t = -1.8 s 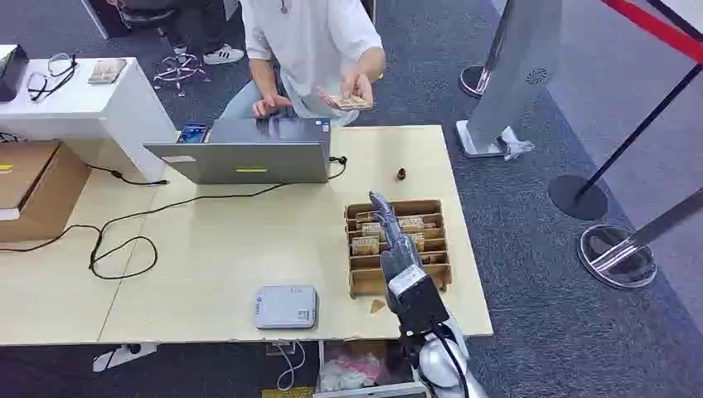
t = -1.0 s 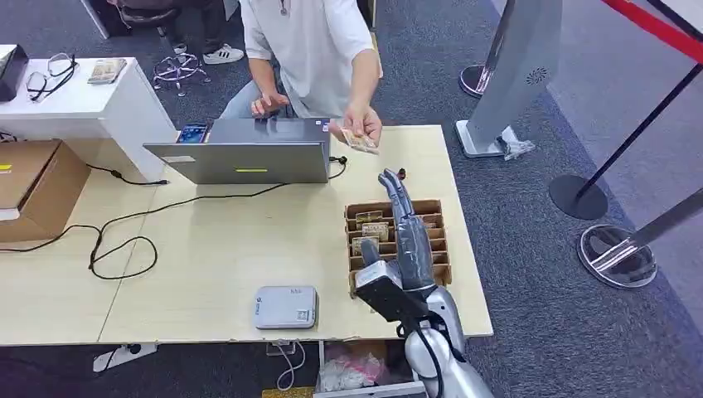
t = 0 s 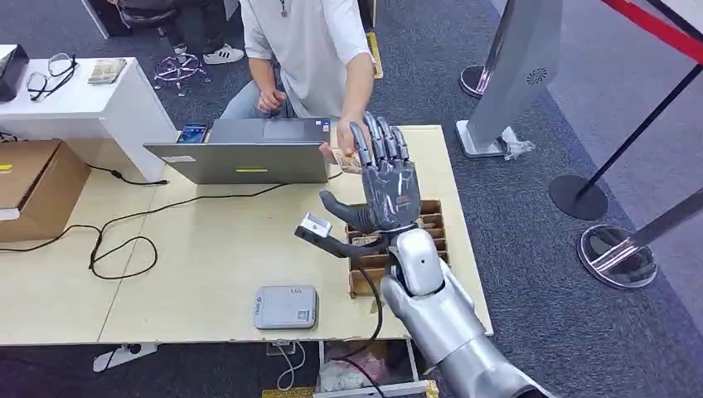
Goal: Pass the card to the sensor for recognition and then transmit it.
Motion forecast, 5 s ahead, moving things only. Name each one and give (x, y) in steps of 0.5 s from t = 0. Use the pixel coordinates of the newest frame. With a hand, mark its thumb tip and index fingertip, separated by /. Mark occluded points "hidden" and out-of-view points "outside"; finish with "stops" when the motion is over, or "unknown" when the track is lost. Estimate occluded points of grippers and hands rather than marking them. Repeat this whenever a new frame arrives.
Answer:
yellow printed card: (350, 161) (353, 163) (356, 166) (358, 169) (349, 176) (298, 229) (290, 263) (286, 293) (293, 294) (296, 289) (280, 299)
robot hand: (324, 195)/(354, 125) (336, 188)/(356, 137) (348, 182)/(359, 150) (360, 176)/(361, 162) (353, 179)/(356, 166) (311, 223)/(316, 207) (301, 253)/(306, 237) (294, 280)/(299, 263) (301, 284)/(304, 268) (303, 285)/(306, 270) (287, 291)/(291, 276)
human hand on the left: (282, 101)/(276, 108) (282, 101)/(276, 108) (282, 101)/(276, 109) (281, 101)/(276, 110) (281, 100)/(276, 108) (285, 99)/(278, 108) (285, 100)/(279, 108) (285, 100)/(279, 109) (278, 97)/(273, 106) (257, 101)/(247, 109) (205, 134)/(175, 138)
human hand on the right: (348, 152)/(322, 148) (349, 156)/(324, 159) (350, 161)/(326, 170) (350, 165)/(328, 181) (366, 119)/(353, 132) (358, 145)/(356, 152) stops

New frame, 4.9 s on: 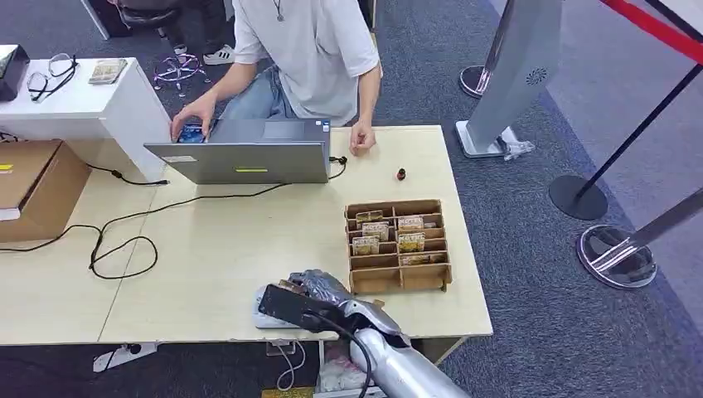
yellow printed card: (283, 297) (268, 305) (258, 311) (254, 312) (263, 302) (273, 303) (275, 305) (275, 305) (275, 305) (283, 289) (271, 281)
robot hand: (290, 290)/(293, 276) (277, 293)/(281, 277) (267, 295)/(272, 279) (263, 296)/(267, 280) (268, 286)/(272, 270) (277, 286)/(281, 271) (278, 288)/(283, 273) (278, 288)/(283, 273) (278, 288)/(283, 273) (289, 282)/(291, 265) (277, 274)/(282, 255)
human hand on the left: (205, 133)/(176, 137) (205, 136)/(174, 139) (212, 127)/(185, 130) (230, 100)/(218, 104) (306, 102)/(298, 112) (298, 109)/(292, 116) stops

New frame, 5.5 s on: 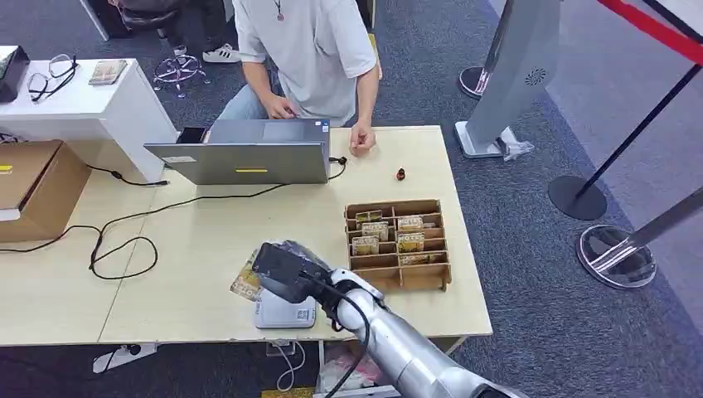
yellow printed card: (253, 276) (280, 181) (346, 110) (347, 102) (348, 79) (378, 131) (388, 155) (383, 146) (386, 153) (379, 153) (382, 142)
small dark bottle with red cap: (401, 174) (401, 174) hidden hidden hidden hidden (397, 176) (398, 185) (400, 177) (388, 158) (391, 155)
robot hand: (258, 265)/(267, 246) (289, 183)/(301, 161) (346, 119)/(355, 100) (344, 132)/(353, 100) (329, 172)/(353, 100) (345, 194)/(371, 140) (381, 220)/(407, 167) (402, 257)/(425, 194) (406, 271)/(416, 206) (406, 273)/(405, 212) (404, 262)/(403, 202)
human hand on the left: (297, 110)/(291, 117) (298, 112)/(291, 119) (299, 112)/(291, 119) (299, 112)/(291, 119) (298, 112)/(292, 119) (297, 111)/(290, 118) (293, 109)/(286, 116) (288, 105)/(281, 112) (291, 101)/(284, 108) (304, 91)/(300, 101) (311, 96)/(306, 106)
human hand on the right: (353, 143)/(354, 152) (356, 118)/(348, 131) (347, 87)/(327, 123) (348, 99)/(321, 99) (349, 83)/(326, 88) (370, 133)/(377, 138) (378, 156)/(395, 161) (377, 150)/(390, 155) (380, 162)/(398, 165) (372, 156)/(388, 159) (376, 148)/(391, 151)

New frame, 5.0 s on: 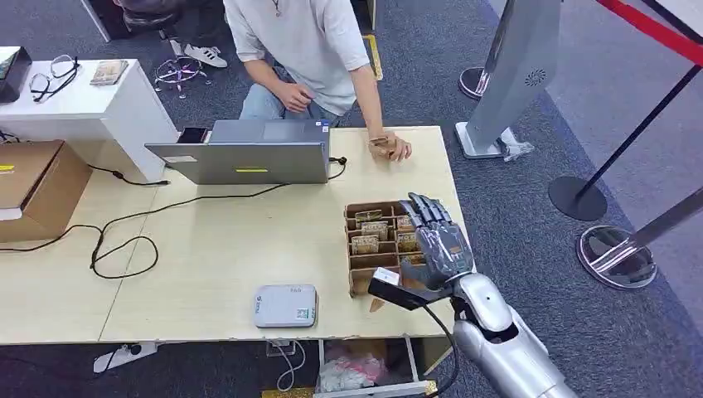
yellow printed card: (382, 142) (409, 135) (402, 138) (397, 140) (393, 138) (388, 139) (382, 147) (379, 144) (386, 134) (394, 125) (387, 123)
yellow printed card: (411, 244) (411, 244) (411, 244) (411, 244) (411, 244) (411, 244) (411, 244) (411, 244) (416, 228) (422, 211) (400, 183)
small dark bottle with red cap: (391, 155) (399, 154) (394, 155) (385, 154) (367, 154) (361, 157) (376, 158) stops
robot hand: (404, 262)/(403, 202) (402, 259)/(401, 199) (403, 258)/(400, 205) (403, 256)/(400, 212) (402, 253)/(401, 217) (402, 252)/(402, 221) (403, 254)/(402, 224) (404, 248)/(405, 229) (407, 227)/(408, 210) (409, 206)/(411, 192) (384, 176)/(386, 164)
human hand on the right: (376, 148)/(391, 151) (398, 150)/(415, 143) (393, 150)/(408, 141) (390, 152)/(403, 142) (388, 149)/(399, 143) (378, 145)/(390, 144) (369, 152)/(381, 162) (372, 150)/(387, 153) (383, 132)/(384, 145) (393, 115)/(382, 137) (402, 106)/(367, 131)

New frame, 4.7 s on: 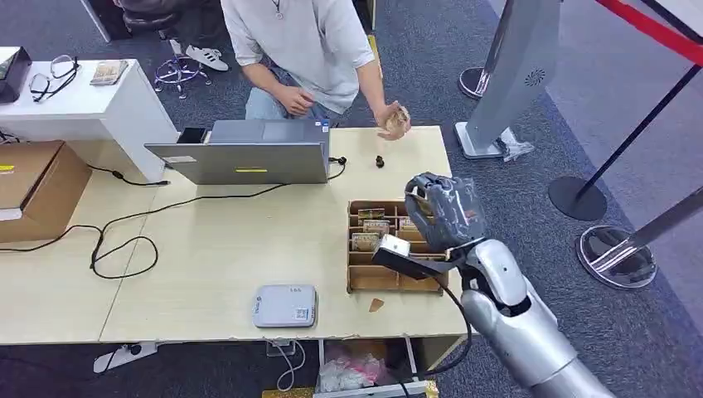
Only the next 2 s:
yellow printed card: (397, 121) (380, 124) hidden (351, 148) (378, 114)
yellow printed card: (424, 204) (383, 168) (355, 158) (352, 151) (379, 113)
robot hand: (410, 198)/(412, 185) (367, 162)/(369, 150) (341, 157)/(343, 142) (341, 161)/(346, 132) (351, 181)/(382, 124)
human hand on the left: (314, 98)/(309, 107) (314, 102)/(310, 111) (314, 103)/(309, 111) (314, 103)/(309, 111) (293, 107)/(286, 115)
human hand on the right: (398, 108)/(381, 134) (405, 104)/(358, 129) (378, 134)/(334, 146) (367, 141)/(331, 142) (376, 111)/(355, 116)

